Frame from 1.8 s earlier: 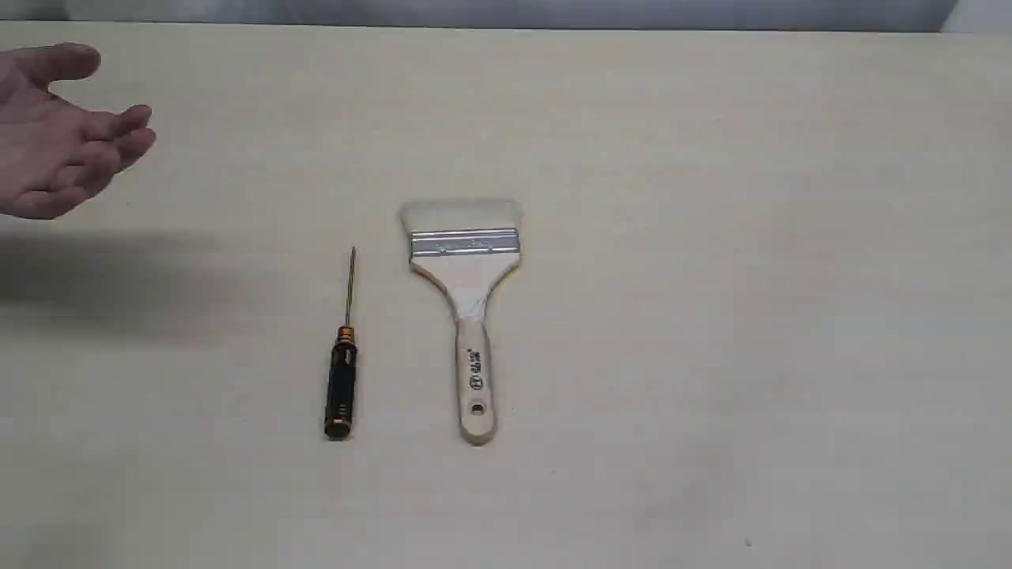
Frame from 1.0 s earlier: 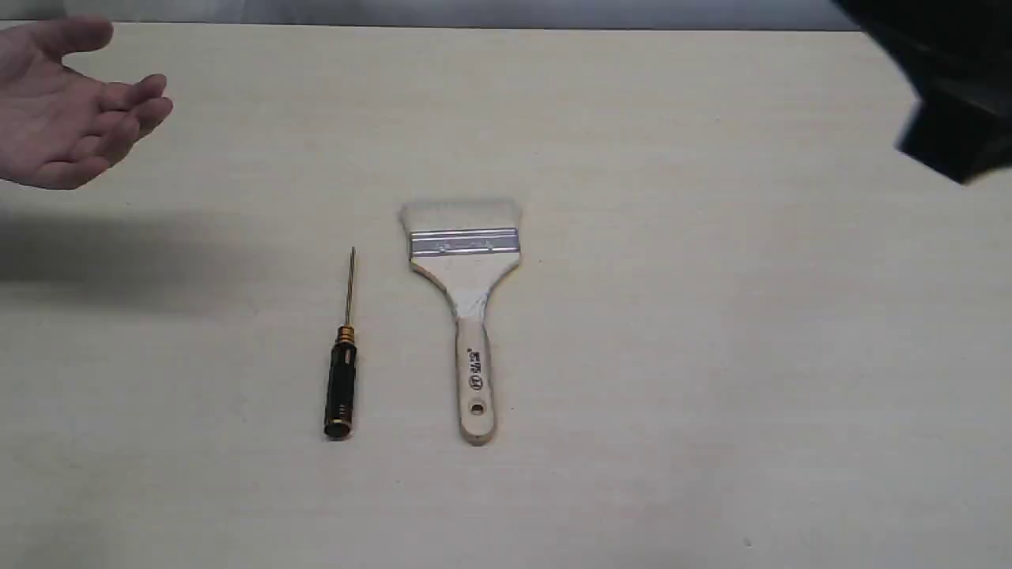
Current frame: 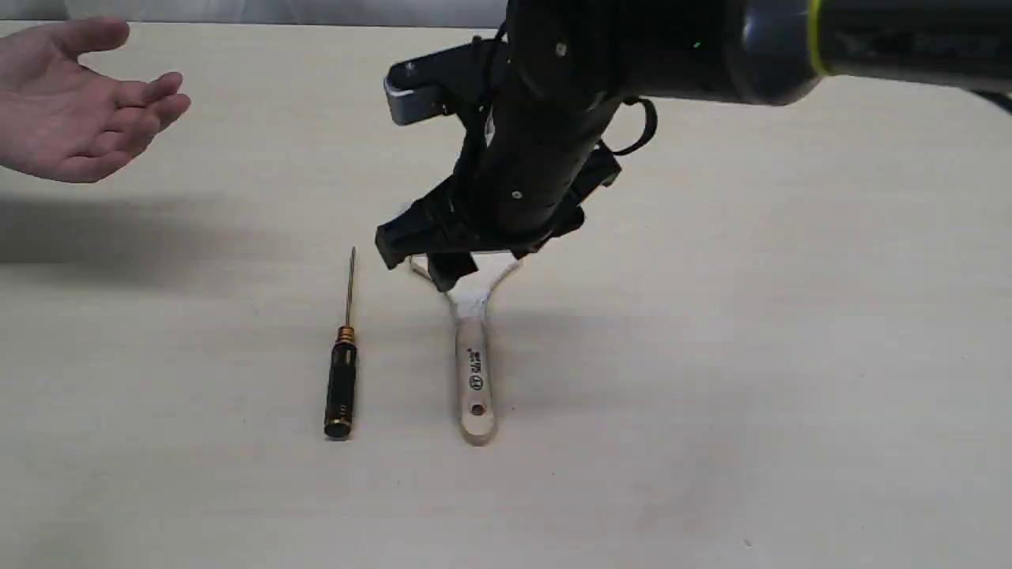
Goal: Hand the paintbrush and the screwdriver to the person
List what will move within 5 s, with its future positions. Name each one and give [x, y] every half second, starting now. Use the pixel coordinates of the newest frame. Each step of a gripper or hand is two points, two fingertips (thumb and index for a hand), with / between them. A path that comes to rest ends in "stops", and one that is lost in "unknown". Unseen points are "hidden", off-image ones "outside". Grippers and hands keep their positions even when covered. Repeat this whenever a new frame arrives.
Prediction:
wooden paintbrush: [466, 307] [459, 303] [451, 299] [443, 232] [393, 144] [206, 36] [131, 177] [3, 209] hidden hidden hidden
black robot gripper: [443, 291]/[520, 258] [436, 304]/[501, 281] [428, 318]/[482, 303] [428, 263]/[477, 249] [377, 179]/[426, 165] [176, 53]/[235, 41] [181, 194]/[238, 173] [282, 163]/[356, 125] [317, 293]/[383, 259] [311, 363]/[375, 330] [329, 377]/[372, 354]
human hand: [126, 30]/[179, 79] [142, 34]/[196, 83] [158, 38]/[213, 87] [168, 49]/[228, 104] [183, 62]/[247, 119] [214, 87]/[278, 135] [198, 124]/[245, 176] [90, 112]/[60, 198] outside [134, 39]/[171, 92] [185, 19]/[235, 80]

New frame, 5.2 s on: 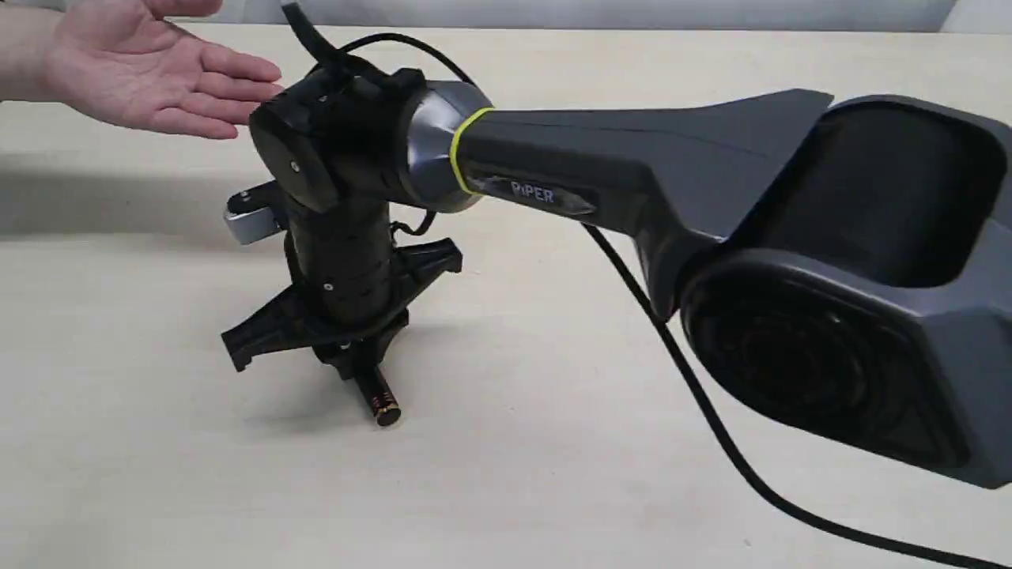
black and gold screwdriver: [349, 348] [222, 196] hidden hidden hidden hidden hidden hidden hidden hidden hidden
black robot gripper: [345, 379]/[375, 364] [214, 236]/[254, 220] outside outside outside outside outside outside outside outside outside
human hand: [218, 5]/[278, 73] [232, 49]/[294, 100] outside outside outside outside outside outside outside outside outside

